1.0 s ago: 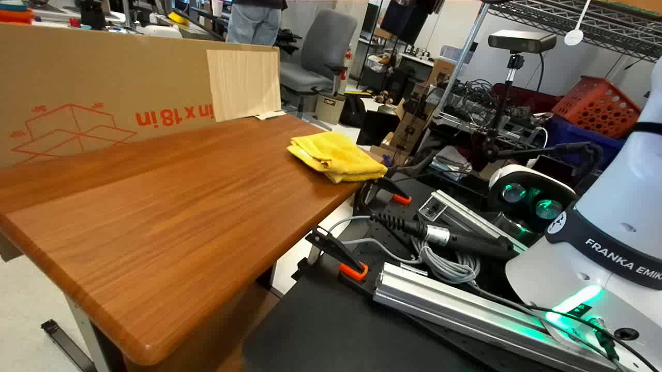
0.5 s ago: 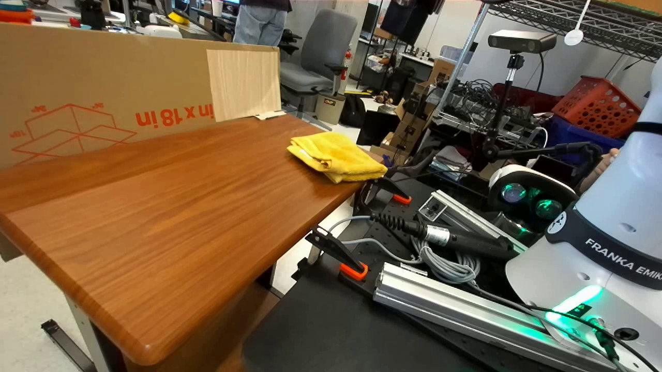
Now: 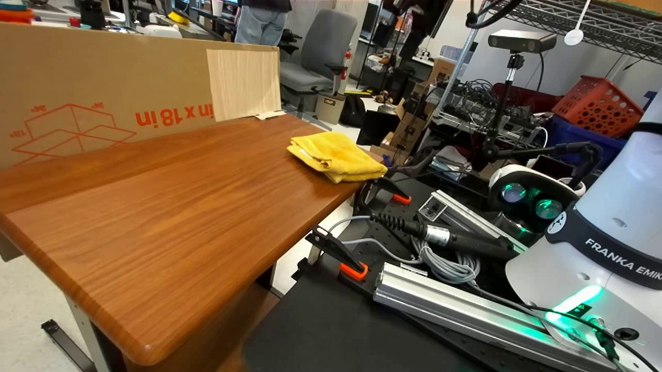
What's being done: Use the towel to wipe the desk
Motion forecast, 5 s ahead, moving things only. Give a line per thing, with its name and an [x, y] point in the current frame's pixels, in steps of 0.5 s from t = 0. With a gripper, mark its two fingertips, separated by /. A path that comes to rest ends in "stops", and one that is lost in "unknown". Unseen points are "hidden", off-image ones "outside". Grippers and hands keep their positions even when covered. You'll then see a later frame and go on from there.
yellow folded towel: [336, 156] [336, 156] [336, 156] [336, 156] [340, 155] [348, 153] [356, 150] [344, 147] [297, 143] [224, 146] [147, 172]
gripper: [403, 60]/[379, 48] [389, 100]/[361, 84] [386, 107]/[356, 97] [361, 135]/[328, 127] [363, 163]/[330, 159] [368, 176]/[336, 174] [379, 165]/[349, 159] [369, 161]/[339, 154] [329, 159]/[295, 154] [250, 159]/[203, 151] [196, 190]/[132, 188]

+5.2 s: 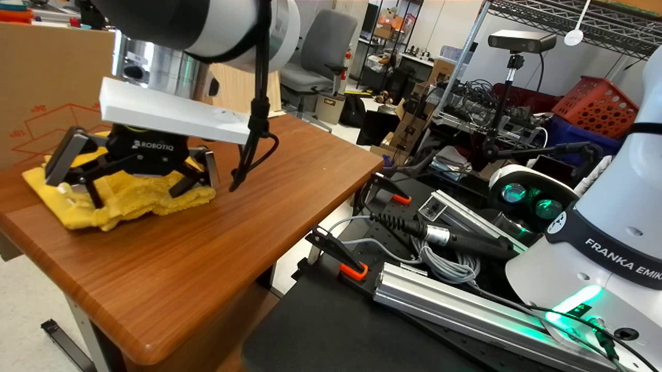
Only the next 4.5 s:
yellow folded towel: [117, 183] [141, 202] [238, 185] [287, 158] [294, 142] [294, 136] [286, 141] [264, 160] [229, 184] [180, 202]
gripper: [177, 208]/[101, 211] [205, 230]/[131, 242] [283, 208]/[232, 214] [317, 177]/[276, 173] [316, 157]/[278, 149] [318, 148]/[283, 138] [307, 153]/[270, 144] [297, 188]/[252, 189] [269, 213]/[218, 225] [229, 182]/[162, 190]

